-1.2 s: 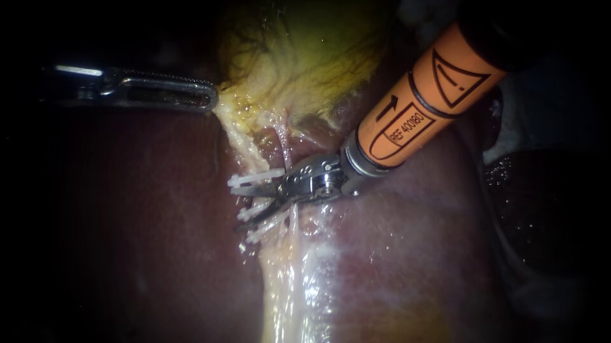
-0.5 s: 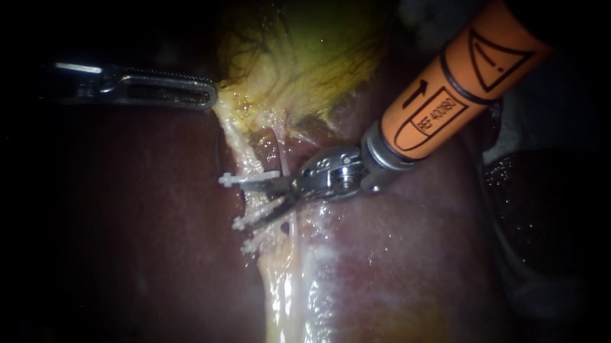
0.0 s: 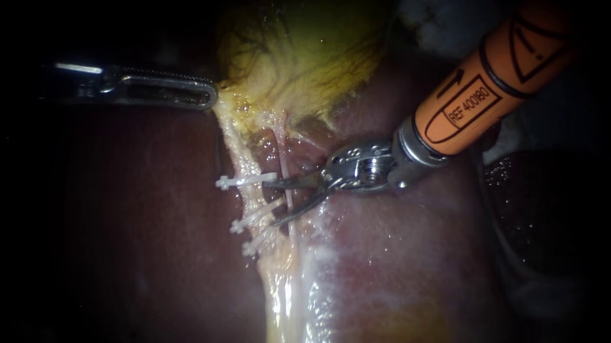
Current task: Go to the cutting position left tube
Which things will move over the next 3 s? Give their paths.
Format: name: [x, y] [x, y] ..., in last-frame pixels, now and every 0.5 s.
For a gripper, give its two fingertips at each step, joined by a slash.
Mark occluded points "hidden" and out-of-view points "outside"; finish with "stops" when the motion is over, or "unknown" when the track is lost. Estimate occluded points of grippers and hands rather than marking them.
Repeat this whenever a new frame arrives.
right gripper: [262, 183]/[269, 225] [273, 180]/[275, 217] [268, 183]/[263, 213] [251, 191]/[246, 215] [205, 202]/[222, 231] [189, 192]/[209, 225] [179, 187]/[200, 222]

